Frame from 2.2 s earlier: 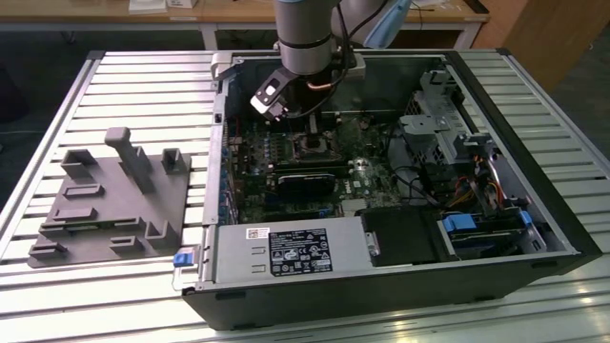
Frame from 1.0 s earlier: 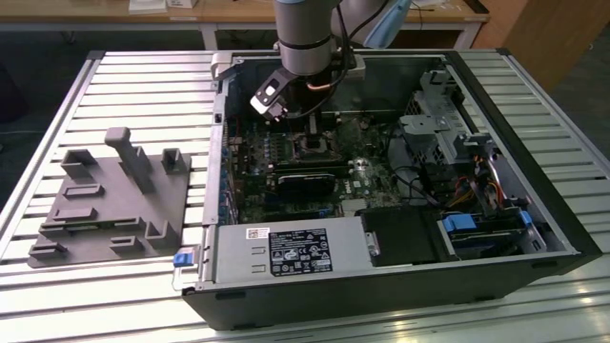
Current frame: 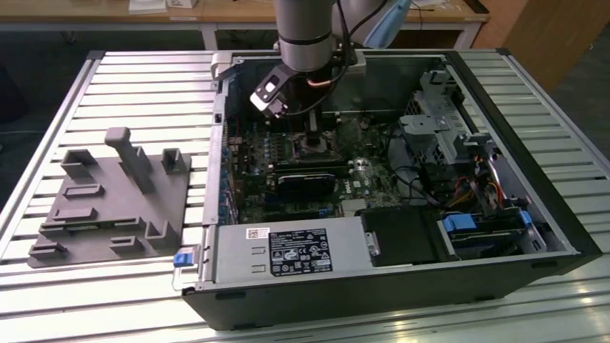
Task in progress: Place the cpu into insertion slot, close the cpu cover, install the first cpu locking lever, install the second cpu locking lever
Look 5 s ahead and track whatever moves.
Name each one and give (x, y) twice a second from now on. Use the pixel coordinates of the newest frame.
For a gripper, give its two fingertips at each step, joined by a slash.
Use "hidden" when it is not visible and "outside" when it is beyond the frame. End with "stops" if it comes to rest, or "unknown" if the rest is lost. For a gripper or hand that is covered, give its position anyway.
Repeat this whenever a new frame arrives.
gripper: (314, 147)/(314, 147) (314, 144)/(314, 144) (315, 140)/(315, 139) (316, 135)/(316, 135) (317, 130)/(317, 130) (318, 127)/(318, 127) (318, 127)/(318, 127) (315, 128)/(315, 127) stops

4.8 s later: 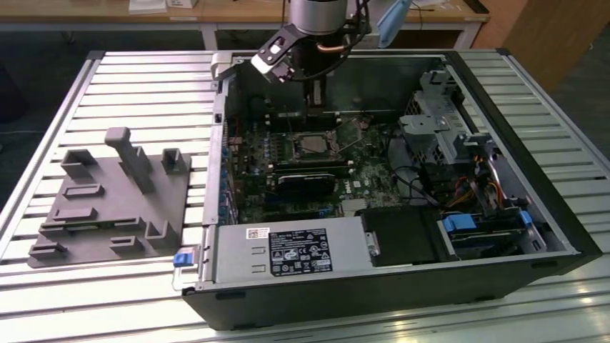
gripper: (311, 128)/(311, 128) (315, 128)/(315, 128) (317, 128)/(317, 128) (317, 128)/(317, 128) (317, 128)/(317, 128) (317, 128)/(317, 128) (321, 128)/(321, 128) (325, 128)/(325, 127) (329, 127)/(329, 127) (336, 127)/(336, 127) (342, 126)/(342, 126)

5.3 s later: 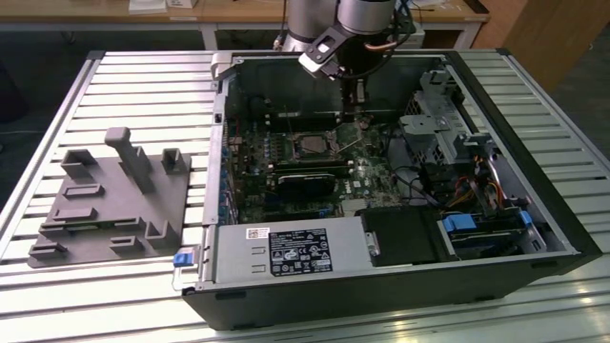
gripper: (346, 126)/(346, 126) (355, 125)/(355, 125) (363, 125)/(363, 124) (367, 125)/(367, 124) (368, 126)/(368, 126) (368, 128)/(368, 128) (367, 131)/(367, 130) (367, 132)/(367, 132) stops

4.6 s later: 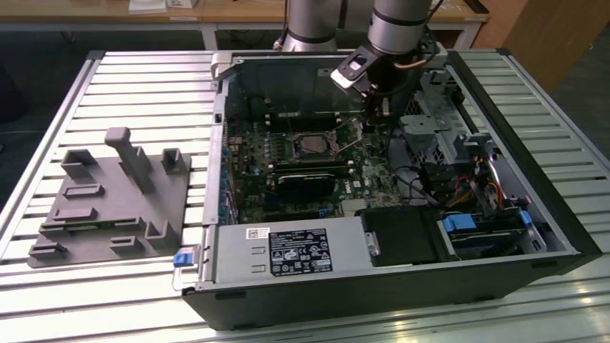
metal cpu cover: (348, 135) (348, 135) (348, 135) (346, 134) (345, 133) (343, 133) (339, 132) (332, 133) (317, 142) stops
gripper: (365, 135)/(365, 135) (365, 135)/(365, 135) (363, 136)/(363, 135) (358, 136)/(358, 136) (356, 136)/(356, 136) (354, 136)/(354, 136) (346, 136)/(346, 136) (337, 137)/(337, 137) (327, 138)/(327, 137) (321, 138)/(321, 138) (320, 138)/(320, 138)

